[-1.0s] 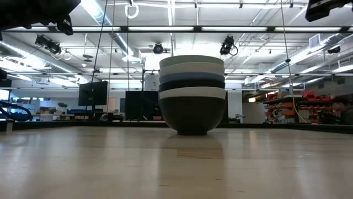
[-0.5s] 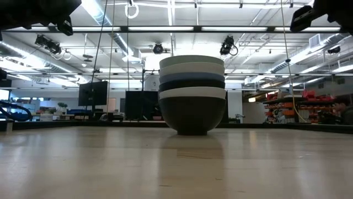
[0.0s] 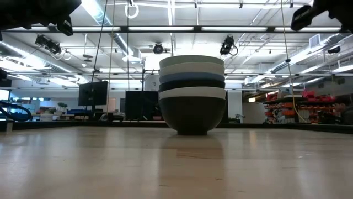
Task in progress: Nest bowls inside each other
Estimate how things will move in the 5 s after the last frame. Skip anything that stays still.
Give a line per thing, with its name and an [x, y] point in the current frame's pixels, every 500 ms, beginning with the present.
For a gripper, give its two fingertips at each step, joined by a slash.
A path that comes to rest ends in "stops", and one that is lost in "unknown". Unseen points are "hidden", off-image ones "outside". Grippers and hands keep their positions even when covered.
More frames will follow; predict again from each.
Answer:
robot's left gripper: [85, 5]/[84, 4] [85, 4]/[84, 3] [85, 3]/[83, 1] outside [88, 8]/[87, 7] [89, 10]/[88, 9] [93, 22]/[92, 21] [96, 38]/[96, 37] [98, 47]/[97, 46] [98, 52]/[97, 51] [98, 52]/[97, 51]
robot's right gripper: outside outside outside outside outside outside outside [307, 13]/[304, 14] [295, 29]/[293, 30] [295, 37]/[294, 37] [295, 36]/[294, 37]

